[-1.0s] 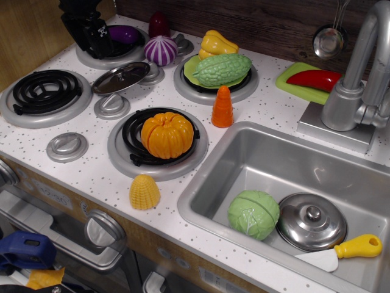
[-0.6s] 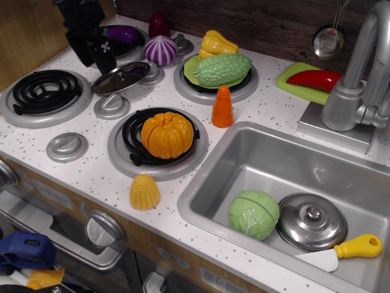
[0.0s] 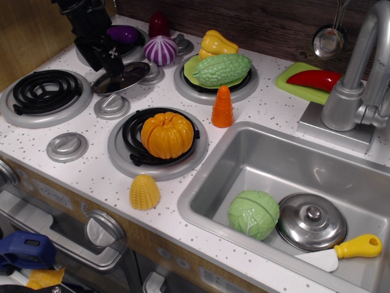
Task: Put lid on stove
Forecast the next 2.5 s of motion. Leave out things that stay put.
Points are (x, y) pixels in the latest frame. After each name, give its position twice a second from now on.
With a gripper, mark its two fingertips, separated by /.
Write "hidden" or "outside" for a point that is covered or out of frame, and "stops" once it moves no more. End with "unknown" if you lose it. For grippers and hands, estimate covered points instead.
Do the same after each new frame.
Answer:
flat shiny metal lid: (121, 78) (121, 78) (121, 78) (113, 75) (91, 63) (58, 68)
black robot gripper: (97, 71)/(116, 76) (107, 71)/(122, 75) (116, 73)/(124, 75) (109, 69)/(117, 72) (87, 56)/(94, 59) (55, 61)/(62, 64)

